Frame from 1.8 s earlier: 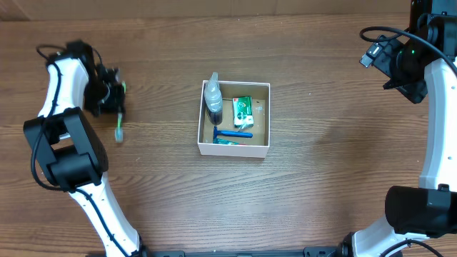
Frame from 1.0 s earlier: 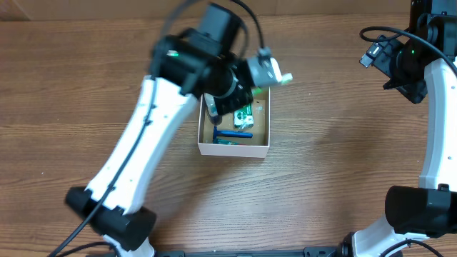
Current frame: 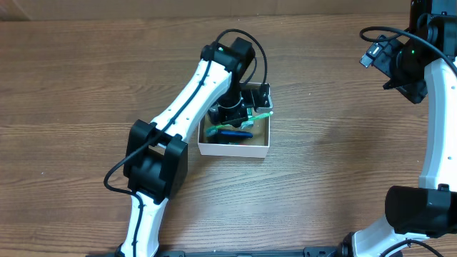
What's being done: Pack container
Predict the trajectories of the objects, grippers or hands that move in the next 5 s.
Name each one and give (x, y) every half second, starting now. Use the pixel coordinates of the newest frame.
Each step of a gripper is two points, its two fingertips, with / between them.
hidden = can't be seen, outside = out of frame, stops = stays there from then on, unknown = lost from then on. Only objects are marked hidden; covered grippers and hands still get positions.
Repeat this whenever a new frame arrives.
green toothbrush: (239, 122) (235, 121) (237, 131) stops
robot's left gripper: (238, 122)/(238, 123) (234, 121)/(235, 122) (234, 116)/(236, 127) (245, 109)/(250, 126) (172, 72)/(208, 97) (90, 123)/(140, 127) (133, 150)/(174, 155) (150, 151)/(187, 164) (153, 146)/(188, 161) (133, 141)/(173, 152) (127, 147)/(167, 155)

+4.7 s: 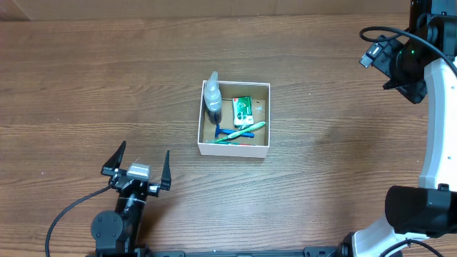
robot's right gripper: (367, 66)/(403, 90) (367, 66)/(403, 90) (367, 66)/(403, 90) (367, 66)/(403, 90) (381, 67)/(423, 94) (400, 112)/(440, 133) (339, 135)/(380, 126) (331, 141)/(370, 134) (322, 146)/(358, 141) (324, 145)/(361, 141) (336, 142)/(372, 144)

